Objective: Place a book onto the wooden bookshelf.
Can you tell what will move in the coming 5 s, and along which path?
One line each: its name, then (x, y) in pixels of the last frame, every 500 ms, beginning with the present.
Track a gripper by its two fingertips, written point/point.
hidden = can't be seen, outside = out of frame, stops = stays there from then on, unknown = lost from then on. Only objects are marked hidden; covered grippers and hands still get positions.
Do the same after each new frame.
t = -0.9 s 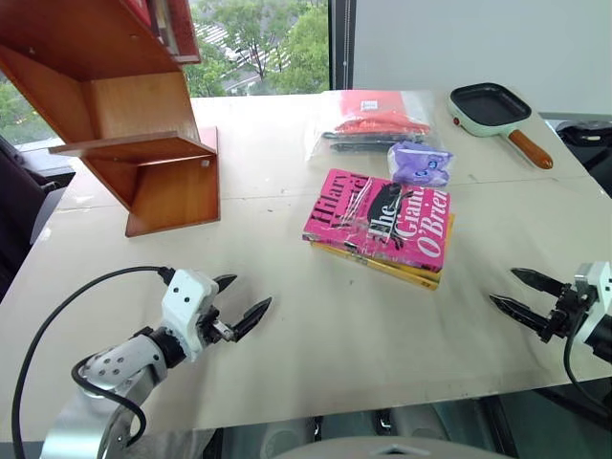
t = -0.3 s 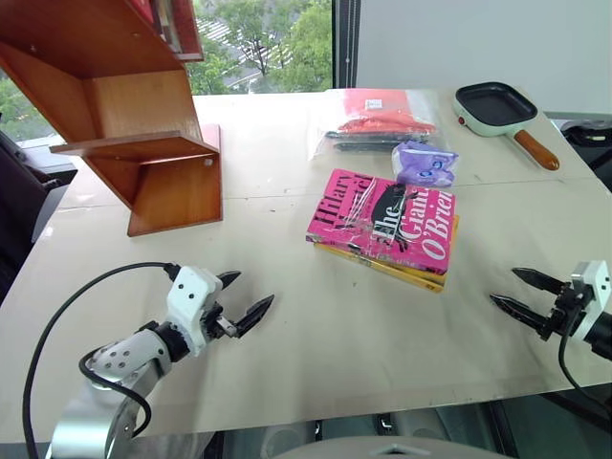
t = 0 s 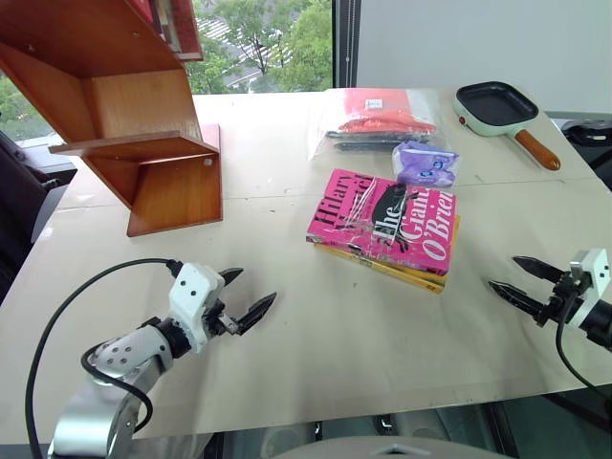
pink book: (382, 218) (382, 218) (382, 218) (378, 228) (374, 237) (370, 244) (373, 244) (373, 244) (377, 238) (365, 186) (343, 85)
left gripper: (244, 269)/(277, 293) (254, 251)/(276, 289) (262, 231)/(281, 275) (264, 241)/(282, 285) (266, 248)/(282, 290) (269, 255)/(289, 294) (327, 278)/(321, 286) (353, 251)/(345, 271) (358, 251)/(352, 264) (341, 211)/(341, 223) (292, 116)/(307, 129)
right gripper: (512, 257)/(488, 281) (487, 193)/(479, 201) (448, 180)/(445, 186) (443, 205)/(440, 211) (431, 219)/(430, 224) (422, 219)/(422, 224) (482, 235)/(471, 281) (532, 306)/(502, 363) (550, 299)/(514, 356) (544, 253)/(522, 305) (503, 169)/(502, 202)

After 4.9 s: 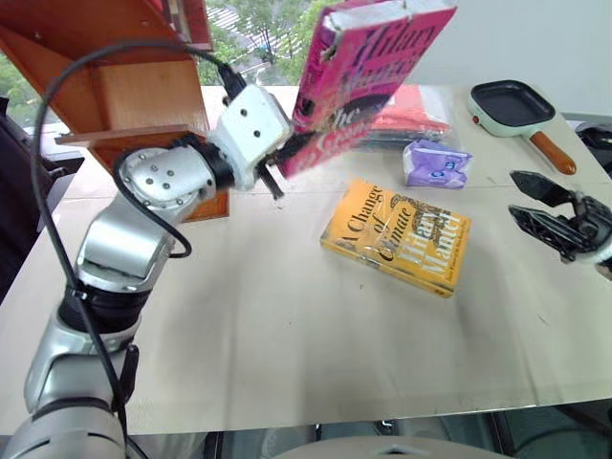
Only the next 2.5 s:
pink book: (361, 82) (269, 95) (176, 108) (117, 116) stops
left gripper: (308, 117)/(323, 129) (231, 114)/(242, 131) (153, 112)/(160, 133) (102, 108)/(106, 133) (95, 103)/(100, 135) (87, 98)/(95, 136)
right gripper: (510, 173)/(508, 208) (478, 151)/(478, 182) (446, 129)/(448, 157) (427, 115)/(429, 142) (432, 119)/(435, 151) (437, 123)/(440, 159)

